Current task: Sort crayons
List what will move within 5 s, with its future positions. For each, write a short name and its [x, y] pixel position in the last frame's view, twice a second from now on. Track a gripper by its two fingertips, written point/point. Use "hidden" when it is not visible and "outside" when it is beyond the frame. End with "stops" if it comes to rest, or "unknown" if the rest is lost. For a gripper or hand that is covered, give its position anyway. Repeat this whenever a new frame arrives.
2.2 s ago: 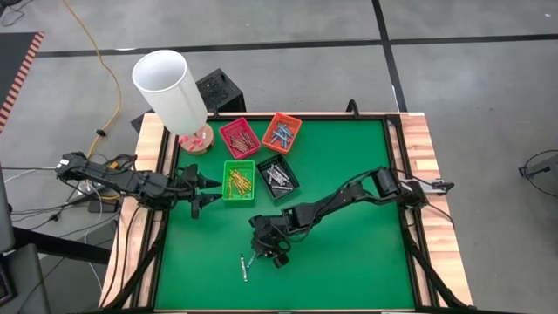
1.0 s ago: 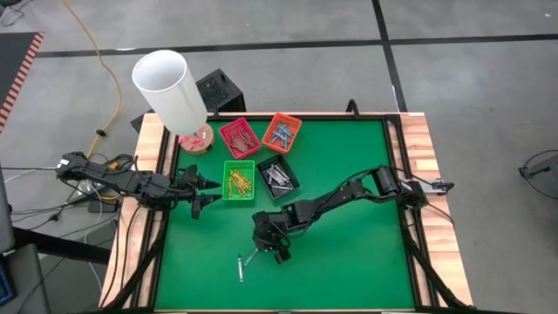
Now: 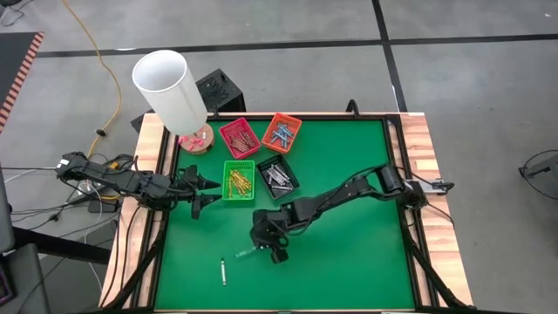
blue crayon: [247, 252] [261, 198] [270, 154] hidden hidden hidden hidden [283, 136] stops
robot's left gripper: [221, 185]/[222, 195] [220, 185]/[222, 195] [220, 184]/[222, 194] [220, 184]/[222, 194] [219, 185]/[222, 194] [219, 185]/[222, 194] [220, 210]/[218, 220] [221, 245]/[215, 257] [225, 265]/[216, 274] [225, 263]/[216, 271] [225, 265]/[220, 268]
robot's right gripper: [258, 247]/[258, 247] [266, 205]/[266, 204] [279, 153]/[280, 153] [290, 133]/[290, 133] [293, 138]/[293, 138] [291, 138]/[293, 135] [282, 134]/[283, 129] [284, 133]/[285, 127] [290, 143]/[291, 138] [289, 152]/[290, 147] [290, 155]/[291, 149]

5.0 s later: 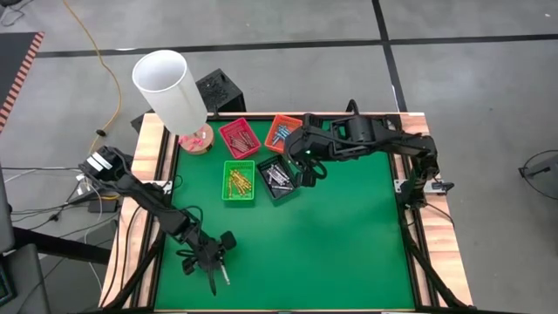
black crayon with gray wrapper: [224, 272] [226, 272] [235, 264] [243, 242] [247, 213] [254, 188] [259, 172] [262, 166] [262, 164] stops
robot's left gripper: [225, 265]/[220, 268] [225, 268]/[223, 269] [235, 260]/[235, 261] [248, 234]/[248, 235] [251, 208]/[251, 208] [255, 185]/[255, 186] [259, 167]/[259, 167] [263, 169]/[263, 170] [263, 168]/[263, 168] [263, 163]/[263, 164] [263, 160]/[263, 160]
robot's right gripper: [290, 155]/[291, 149] [289, 156]/[290, 150] [294, 165]/[294, 159] [315, 171]/[316, 165] [307, 190]/[308, 185] [296, 192]/[297, 187] [296, 175]/[296, 170] [280, 171]/[282, 161] [265, 169]/[268, 155] [267, 176]/[268, 163] [267, 176]/[268, 162]

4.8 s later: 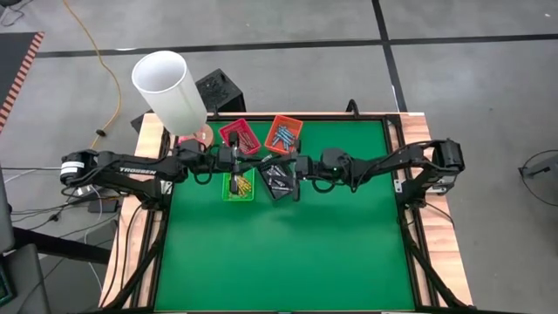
robot's right gripper: [267, 175]/[268, 162] [268, 178]/[268, 164] [269, 166]/[270, 153] [268, 167]/[269, 153] [268, 167]/[269, 153] [267, 164]/[269, 151] [268, 161]/[269, 148] [260, 161]/[262, 148] [261, 160]/[262, 150] [261, 155]/[261, 155] [261, 152]/[261, 152]

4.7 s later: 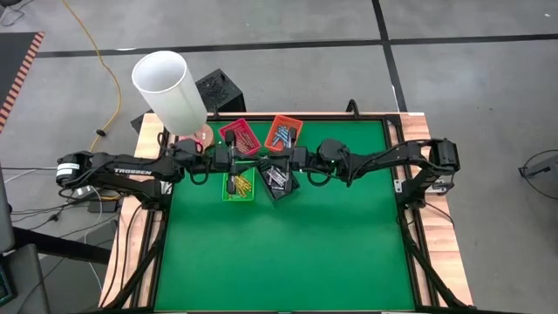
black crayon with gray wrapper: [260, 161] [261, 152] [266, 151] [274, 163] [274, 171] stops
robot's left gripper: [260, 159]/[260, 161] [257, 154]/[259, 166] [240, 146]/[243, 158] [232, 153]/[233, 165] [232, 155]/[233, 166] [232, 155]/[233, 166] [232, 154]/[233, 165] [232, 156]/[233, 167] [232, 156]/[233, 167] [231, 155]/[232, 166] [216, 147]/[216, 158]
robot's right gripper: [261, 155]/[261, 155] [262, 150]/[262, 150] [267, 144]/[267, 144] [274, 157]/[274, 157] [274, 168]/[274, 168] [275, 170]/[275, 170] [278, 172]/[278, 172] [278, 172]/[278, 171] [277, 173]/[279, 171] [274, 168]/[277, 165] [284, 148]/[286, 143]

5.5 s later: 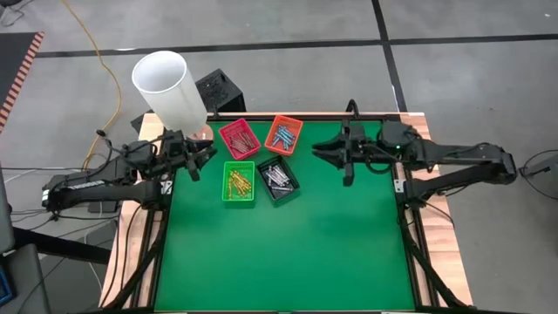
robot's left gripper: [213, 141]/[216, 148] [196, 135]/[199, 142] [199, 147]/[201, 154] [213, 163]/[214, 170] [215, 170]/[216, 177] [217, 189]/[216, 199] [217, 197]/[215, 208] stops
robot's right gripper: [311, 152]/[311, 146] [336, 151]/[336, 145] [351, 155]/[351, 150] [360, 159]/[359, 154] [356, 165]/[356, 160] [345, 182]/[345, 177] [343, 190]/[343, 184] stops

